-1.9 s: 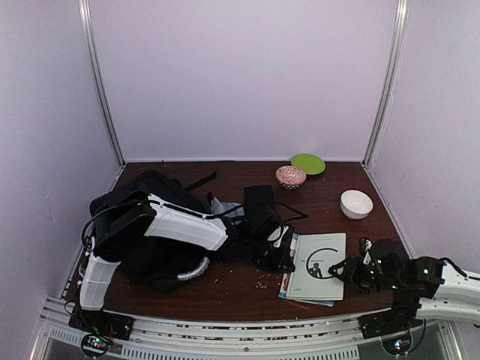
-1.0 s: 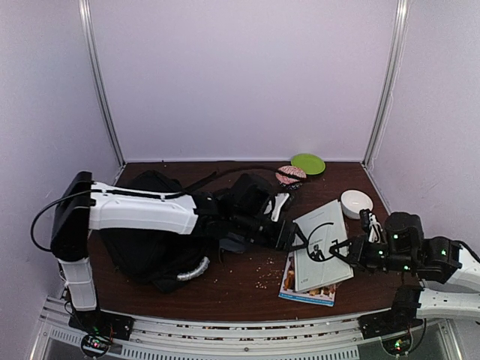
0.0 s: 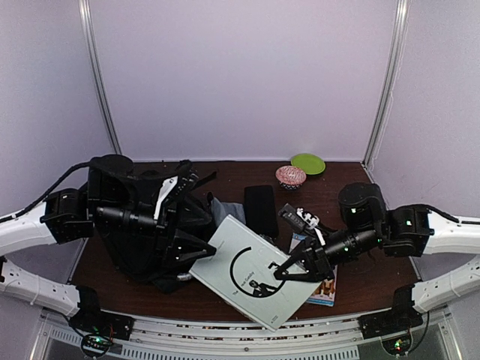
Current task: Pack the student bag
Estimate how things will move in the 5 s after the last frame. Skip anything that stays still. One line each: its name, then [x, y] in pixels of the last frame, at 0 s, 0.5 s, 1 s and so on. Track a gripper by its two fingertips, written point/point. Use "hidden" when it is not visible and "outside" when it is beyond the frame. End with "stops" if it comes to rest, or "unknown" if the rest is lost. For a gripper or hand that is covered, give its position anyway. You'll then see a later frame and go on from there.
pale green hardcover book: [254, 271] [247, 269] [247, 267] [253, 243] [261, 224] [275, 227] [290, 230] [294, 234] [278, 235] [228, 240] [211, 253]
left gripper: [215, 250]/[209, 256] [211, 259]/[204, 261] [219, 256]/[213, 260] [220, 235]/[215, 239] [218, 220]/[215, 224] [203, 232]/[198, 238] [189, 243]/[182, 252] [182, 247]/[176, 255] [167, 232]/[163, 235] [156, 217]/[152, 220] [159, 206]/[154, 208]
right gripper: [275, 274]/[278, 277] [275, 272]/[277, 275] [274, 271]/[277, 274] [286, 255]/[289, 258] [296, 241]/[299, 244] [297, 238]/[300, 241] [298, 235]/[301, 238] [295, 236]/[298, 239] [281, 235]/[284, 238] [231, 237]/[233, 240] [213, 249]/[215, 252]

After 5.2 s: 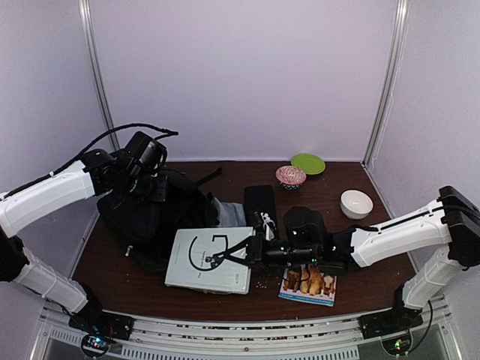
pale green hardcover book: [210, 259] [193, 246] [176, 232] [164, 223] [163, 223] [161, 223] [163, 225] [167, 227] [168, 229] [166, 228] [159, 225]
left gripper: [161, 200]/[157, 202] [152, 204]/[148, 206] [143, 208]/[140, 211] [140, 210]/[137, 213] [149, 208]/[146, 211] [157, 206]/[154, 209] [163, 205]/[159, 209] [166, 205]/[162, 209] [168, 205]/[164, 209] [169, 206]/[165, 209] [172, 207]/[169, 211]
right gripper: [211, 256]/[214, 259] [194, 243]/[197, 246] [177, 230]/[179, 233] [167, 221]/[169, 224] [168, 222]/[170, 225] [169, 222]/[171, 226] [176, 225]/[179, 229] [188, 229]/[191, 233] [185, 221]/[188, 226] [189, 227]/[192, 231] [182, 222]/[184, 227]

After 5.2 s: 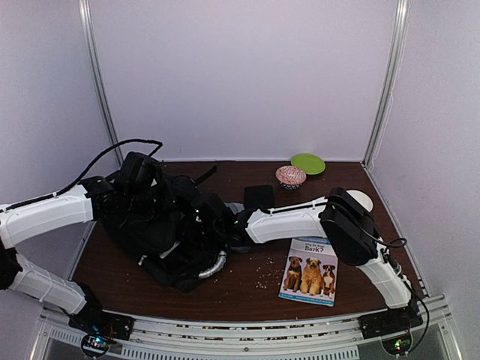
dog picture book: [309, 268] [309, 268] [309, 268] [309, 268] [309, 268] [308, 268] [305, 269] [300, 271] [302, 268] [309, 257] [307, 230]
left gripper: [174, 208]/[170, 211] [170, 207]/[166, 210] [169, 209]/[165, 215] [202, 217]/[195, 229] [276, 237]/[263, 249] [296, 259]/[285, 267] [296, 266]/[287, 274] [296, 267]/[287, 275] [298, 262]/[288, 271] [297, 251]/[287, 262] [247, 219]/[241, 234]
right gripper: [179, 220]/[181, 225] [187, 218]/[189, 223] [252, 224]/[255, 231] [323, 238]/[327, 248] [331, 250]/[333, 258] [326, 252]/[330, 260] [323, 257]/[329, 265] [320, 263]/[325, 270] [321, 259]/[324, 264] [325, 242]/[328, 245] [325, 217]/[327, 220]

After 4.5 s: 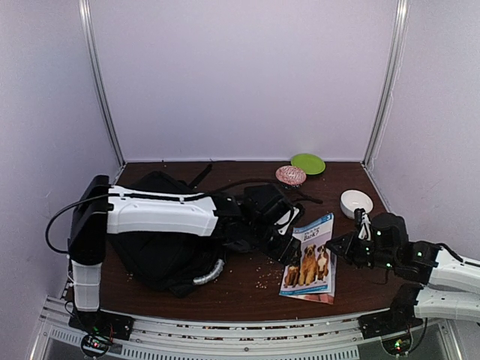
dog picture book: [309, 259] [308, 231] [287, 221] [259, 202] [232, 183] [204, 164] [207, 155] [211, 160] [232, 169] [268, 201] [292, 219]
left gripper: [300, 254]/[289, 264] [249, 221]/[242, 236] [230, 198]/[225, 203] [214, 181]/[211, 185] [199, 164]/[196, 168] [184, 148]/[181, 150] [182, 140]/[180, 143] [183, 145]/[181, 148] [176, 154]/[169, 155] [191, 220]/[180, 229] [208, 271]/[195, 280]
right gripper: [325, 244]/[328, 247] [325, 218]/[328, 221] [313, 206]/[315, 209] [305, 205]/[307, 206] [297, 203]/[300, 202] [288, 201]/[292, 199] [256, 194]/[261, 192] [248, 176]/[252, 179] [262, 179]/[264, 181] [290, 207]/[292, 210] [310, 224]/[312, 227]

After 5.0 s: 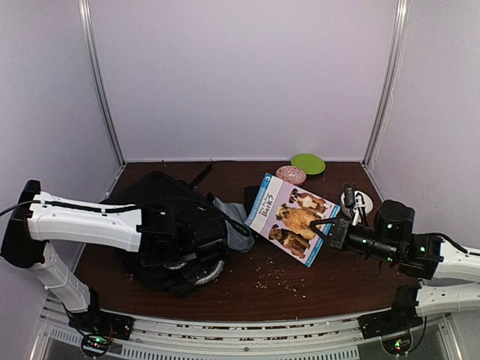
dog picture book: [292, 219] [287, 224] [267, 239] [237, 242] [208, 243] [193, 227] [176, 227] [169, 228] stops
left gripper: [209, 272]/[195, 280] [198, 264]/[192, 267] [177, 234]/[172, 237] [177, 229]/[171, 232] [176, 224]/[171, 227] [176, 223]/[171, 226] [179, 224]/[173, 227] stops
right gripper: [310, 224]/[312, 227] [307, 228]/[309, 230] [291, 239]/[293, 242] [258, 241]/[260, 244] [227, 241]/[229, 244] [211, 228]/[213, 231] [190, 228]/[192, 232] [183, 233]/[186, 238] [190, 236]/[194, 244] [200, 241]/[203, 247] [186, 237]/[189, 241]

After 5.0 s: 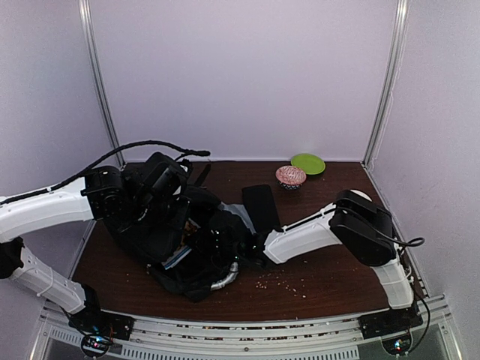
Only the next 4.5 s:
pale green hardcover book: [164, 234] [165, 234] [157, 233] [146, 228] [145, 228] [147, 228] [156, 226] [167, 223] [172, 223] [176, 223]
dog picture book: [169, 230] [169, 230] [158, 229] [148, 225] [147, 224] [148, 224] [158, 222] [170, 220] [176, 220] [181, 220]
black backpack: [169, 234] [169, 233] [160, 235] [149, 236] [149, 236] [149, 236] [159, 233] [171, 230] [174, 229] [177, 228]
grey fabric pouch: [235, 226] [235, 226] [235, 226] [235, 226] [234, 226] [238, 225] [281, 224] [321, 228] [323, 235] [325, 242]
left gripper: [181, 227]/[175, 229] [175, 221]/[170, 224] [154, 222]/[149, 226] [139, 230]/[135, 233] [140, 231]/[136, 235] [143, 232]/[138, 236] [165, 232]/[160, 236] [188, 229]/[183, 233] [192, 223]/[187, 227] [195, 217]/[190, 221]
right gripper: [185, 238]/[188, 242] [196, 222]/[199, 227] [255, 236]/[260, 242] [244, 221]/[251, 233] [226, 235]/[238, 248] [238, 238]/[243, 243] [278, 234]/[282, 238] [315, 236]/[319, 240] [317, 242]/[321, 247] [319, 247]/[324, 253]

